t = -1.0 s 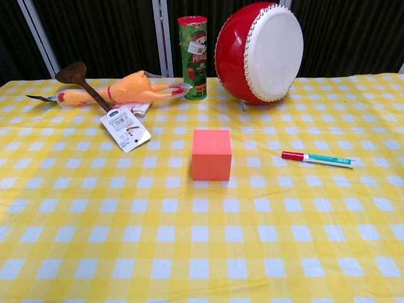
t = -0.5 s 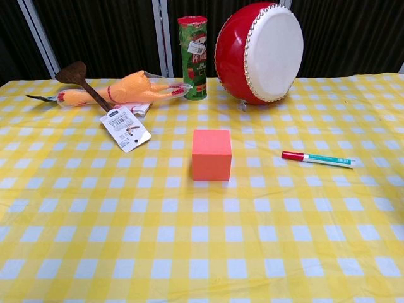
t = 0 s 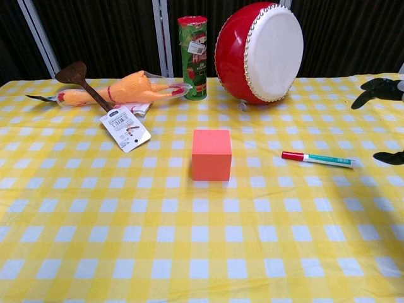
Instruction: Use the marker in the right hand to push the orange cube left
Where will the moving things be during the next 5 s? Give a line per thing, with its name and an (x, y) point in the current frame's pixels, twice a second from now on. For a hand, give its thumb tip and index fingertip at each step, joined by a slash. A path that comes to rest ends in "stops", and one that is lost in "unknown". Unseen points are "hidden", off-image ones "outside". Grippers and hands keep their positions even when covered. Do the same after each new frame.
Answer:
teal and white marker with red cap: (318, 159) (318, 159) (318, 159) (318, 159) (318, 159) (316, 158) (314, 145) (318, 147) (300, 156) (271, 161) (247, 162)
orange cube: (211, 155) (211, 155) (211, 155) (211, 155) (211, 155) (211, 155) (211, 155) (211, 155) (211, 155) (208, 155) (193, 155)
five-fingered robot hand: (374, 156)/(353, 107) (342, 160)/(329, 126) (328, 159)/(322, 140) (330, 164)/(327, 148) (334, 168)/(333, 155) (332, 167)/(334, 158) (331, 152)/(332, 145) (336, 155)/(336, 146) (319, 162)/(319, 154) (289, 167)/(289, 158) (267, 166)/(267, 158)

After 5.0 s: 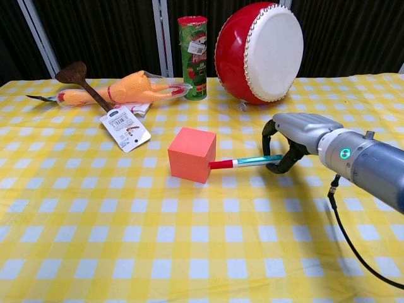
teal and white marker with red cap: (247, 162) (267, 160) (235, 153) (224, 154) (226, 158) (211, 163) (184, 161) (168, 163) (158, 165) (205, 141) (285, 135)
orange cube: (193, 155) (193, 155) (179, 153) (161, 156) (154, 157) (150, 157) (131, 154) (119, 154) (114, 154) (117, 154) (117, 154)
five-fingered robot hand: (267, 166)/(267, 158) (286, 165)/(287, 157) (254, 160)/(256, 152) (243, 161)/(245, 153) (245, 165)/(247, 157) (230, 170)/(233, 161) (203, 168)/(207, 160) (187, 170)/(190, 162) (178, 172)/(181, 164) (223, 148)/(226, 140) (304, 140)/(305, 133)

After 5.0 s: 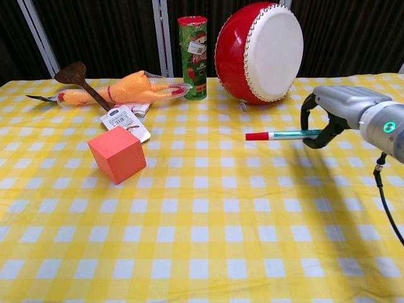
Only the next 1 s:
teal and white marker with red cap: (285, 135) (322, 155) (322, 173)
five-fingered robot hand: (304, 140)/(305, 133) (341, 157)/(338, 149) (359, 151)/(340, 114)

